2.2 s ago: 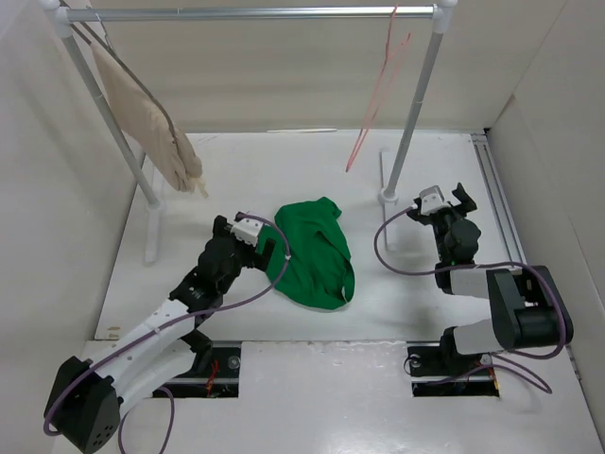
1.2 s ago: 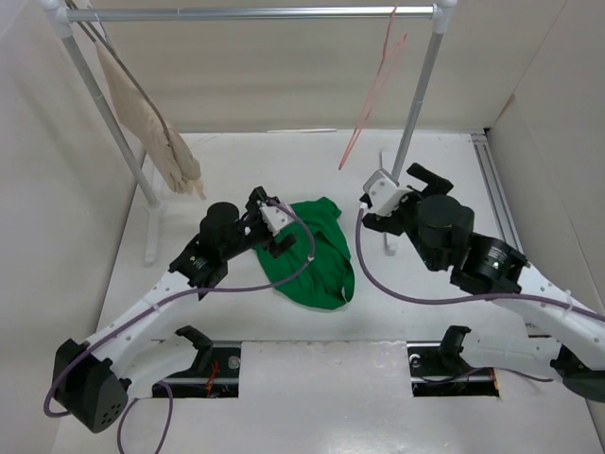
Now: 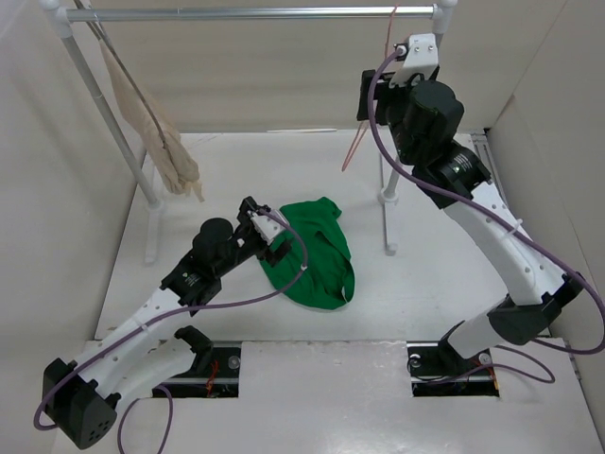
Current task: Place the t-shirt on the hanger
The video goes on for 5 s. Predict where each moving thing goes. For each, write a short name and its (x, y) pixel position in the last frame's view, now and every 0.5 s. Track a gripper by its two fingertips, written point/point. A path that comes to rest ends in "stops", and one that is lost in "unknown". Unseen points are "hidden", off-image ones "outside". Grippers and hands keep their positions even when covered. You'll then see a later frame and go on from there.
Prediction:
pink wire hanger: (378, 90) (387, 89) (369, 101) (351, 112) (370, 102) (364, 78) (357, 78) (360, 90) (368, 117) (387, 205) (398, 246)
metal clothes rack: (260, 104) (261, 107) (264, 114) (268, 122) (287, 135) (295, 113) (298, 110) stops
beige garment on grey hanger: (147, 121) (148, 123) (148, 125) (148, 128) (182, 137) (178, 121) (190, 127) (190, 127) (182, 120) (195, 131) (191, 126)
robot's left gripper: (271, 209)/(293, 237) (269, 208)/(292, 236) (270, 211)/(291, 236) (292, 222)/(307, 248) (312, 216)/(324, 243) (307, 223)/(319, 248) (307, 220)/(321, 244) (306, 223)/(320, 247) (305, 228)/(317, 247) (313, 225)/(319, 234) (314, 206)/(315, 208)
robot's right gripper: (365, 84)/(402, 80) (375, 84)/(401, 81) (378, 84)/(378, 84) (367, 113)/(367, 113) (397, 116)/(397, 116) (383, 76)/(383, 76) (378, 89)/(378, 89) (391, 74)/(391, 74) (393, 119)/(393, 119) (405, 206)/(405, 206) (416, 254)/(416, 254)

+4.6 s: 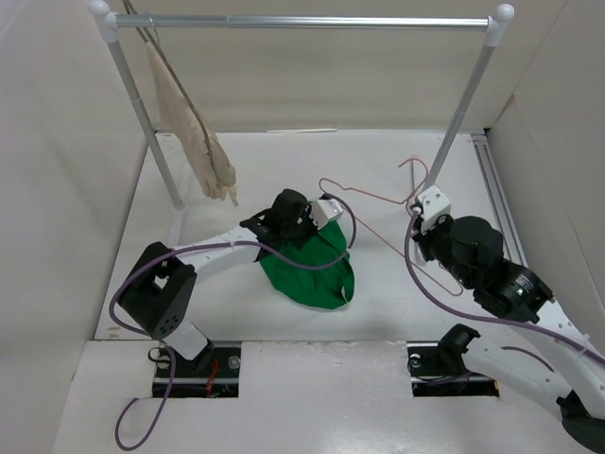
green t-shirt: (310, 253) (304, 249) (302, 248) (305, 243) (316, 216) (322, 207) (316, 220) (313, 222) stops
pink wire hanger: (395, 223) (399, 255) (391, 253) (369, 231) (370, 200) (369, 191) (355, 205) (346, 207) (332, 213) stops
robot's left gripper: (312, 230)/(313, 231) (316, 196)/(317, 198) (316, 205)/(318, 207) (331, 196)/(332, 198) (322, 189)/(326, 196) (296, 146)/(315, 182) (302, 167)/(304, 194) (297, 200)/(296, 202) (308, 206)/(308, 210) (289, 177)/(288, 214) (280, 193)/(281, 205)
robot's right gripper: (414, 223)/(414, 223) (417, 261)/(417, 261) (410, 251)/(410, 251) (377, 225)/(377, 225) (385, 176)/(385, 176) (386, 190)/(386, 190) (370, 201)/(370, 201) (361, 203)/(361, 203) (348, 207)/(348, 207) stops

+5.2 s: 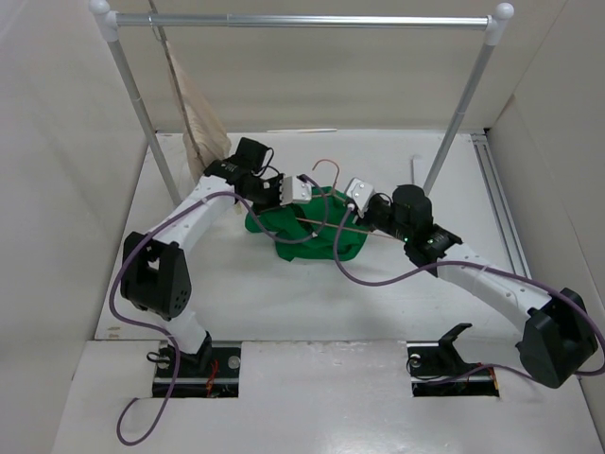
green t-shirt: (309, 223) (308, 224) (308, 225) (306, 225) (306, 225) (305, 226) (305, 226) (306, 226) (311, 226) (320, 228) (324, 227)
pink wire hanger: (329, 210) (326, 209) (326, 197) (325, 179) (326, 180) (327, 183) (327, 184) (327, 184) (327, 191) (324, 203) (318, 200)
beige garment on grey hanger: (199, 125) (194, 123) (191, 122) (190, 121) (186, 120) (190, 121) stops
robot's left gripper: (282, 206)/(282, 209) (293, 211)/(293, 214) (298, 202)/(299, 204) (298, 195)/(299, 197) (298, 197)/(300, 198) (297, 198)/(298, 200) (297, 198)/(298, 200) (297, 198)/(298, 200) (297, 202)/(299, 204) (285, 214)/(286, 217) (278, 194)/(280, 196)
robot's right gripper: (345, 203)/(345, 203) (339, 203)/(339, 203) (350, 197)/(375, 175) (332, 238)/(345, 223) (334, 231)/(345, 220) (341, 221)/(351, 208) (335, 225)/(343, 215) (345, 226)/(354, 216) (359, 213)/(359, 213) (395, 201)/(395, 201) (403, 202)/(403, 202)

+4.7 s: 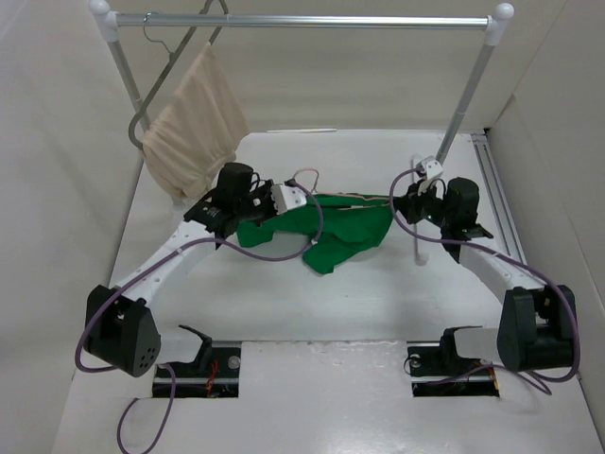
green t-shirt: (320, 227) (326, 227) (329, 227) (325, 230) (321, 233) (318, 235) (320, 236) (335, 235) (340, 234) (334, 237) (330, 238)
pink wire hanger: (320, 201) (317, 199) (312, 200) (318, 214) (323, 227) (319, 232) (316, 227) (308, 214) (303, 219) (312, 223) (321, 225)
robot's left gripper: (279, 202)/(279, 204) (276, 193)/(277, 195) (268, 196)/(269, 199) (280, 204)/(281, 206) (288, 238)/(289, 240) (283, 240)/(284, 243) (278, 237)/(278, 240) (268, 217)/(269, 219) (262, 215)/(263, 217) (266, 222)/(266, 225) (285, 223)/(285, 226)
robot's right gripper: (396, 200)/(396, 200) (404, 205)/(404, 205) (400, 206)/(400, 206) (406, 210)/(406, 210) (380, 216)/(391, 210) (364, 237)/(377, 228) (372, 236)/(372, 236) (398, 231)/(398, 231) (395, 224)/(395, 224) (375, 224)/(378, 214) (362, 211)/(372, 185)

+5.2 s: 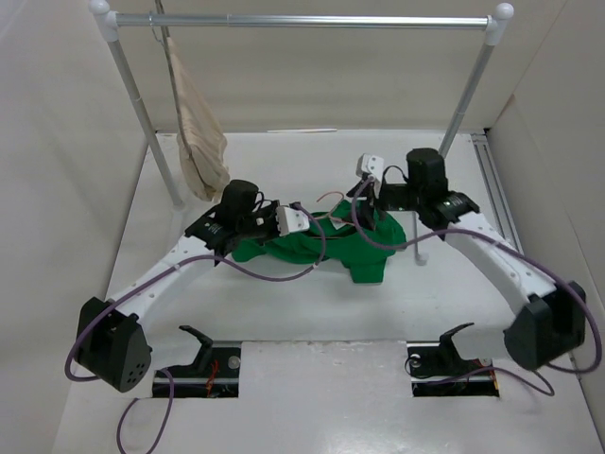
green t-shirt: (329, 238) (320, 237) (337, 232) (360, 229) (350, 235) (340, 248) (338, 249) (337, 247) (335, 245) (334, 243) (335, 238)
pink wire hanger: (325, 224) (335, 214) (346, 199) (366, 190) (349, 198) (331, 217) (329, 221) (326, 221) (324, 221) (322, 219) (319, 217)
beige garment on grey hanger: (197, 123) (196, 124) (195, 125) (192, 124) (187, 123) (185, 123) (183, 121) (182, 119) (182, 117) stops
robot's left gripper: (288, 224)/(289, 226) (283, 207)/(284, 210) (293, 196)/(294, 199) (268, 175)/(285, 198) (289, 161)/(306, 198) (313, 167)/(320, 193) (320, 185)/(321, 192) (319, 188)/(320, 191) (316, 185)/(317, 187) stops
robot's right gripper: (341, 218)/(346, 196) (329, 217)/(329, 217) (354, 202)/(354, 202) (377, 194)/(377, 194) (357, 201)/(357, 201) (336, 218)/(336, 218) (336, 223)/(336, 223) (336, 230)/(339, 221) (390, 223)/(415, 205) (395, 252)/(413, 242) (399, 246)/(399, 246)

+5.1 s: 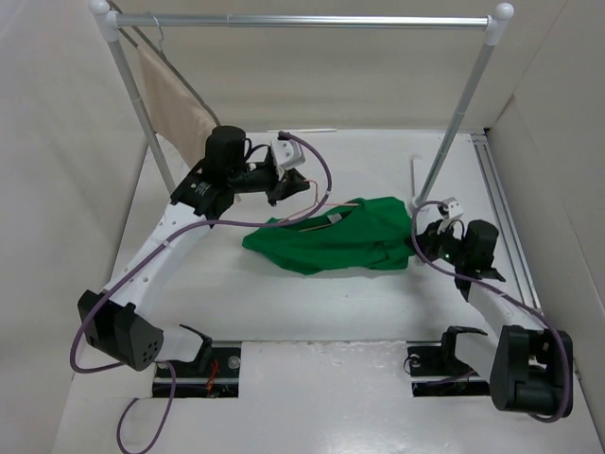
green t-shirt: (336, 237) (346, 234) (351, 236) (348, 236) (344, 233) (340, 211) (379, 170) (412, 130) (414, 152) stops
pink wire hanger: (319, 217) (319, 218) (320, 219) (320, 214) (320, 207) (332, 172) (389, 115) (434, 70) (440, 82) stops
robot's left gripper: (309, 183)/(310, 185) (294, 199)/(295, 202) (294, 200)/(294, 203) (297, 193)/(297, 196) (298, 194)/(299, 196) (292, 149)/(309, 188) (275, 138)/(302, 174) (277, 151)/(303, 186) (276, 153)/(302, 188) (277, 161)/(302, 194) (259, 195)/(287, 220)
robot's right gripper: (406, 238)/(406, 238) (431, 225)/(431, 225) (435, 239)/(450, 238) (393, 205)/(412, 177) (369, 220)/(377, 198) (377, 203)/(377, 202) (421, 161)/(422, 160) (460, 135)/(461, 135) (445, 144)/(473, 138) (444, 137)/(493, 108) (356, 249)/(375, 228)

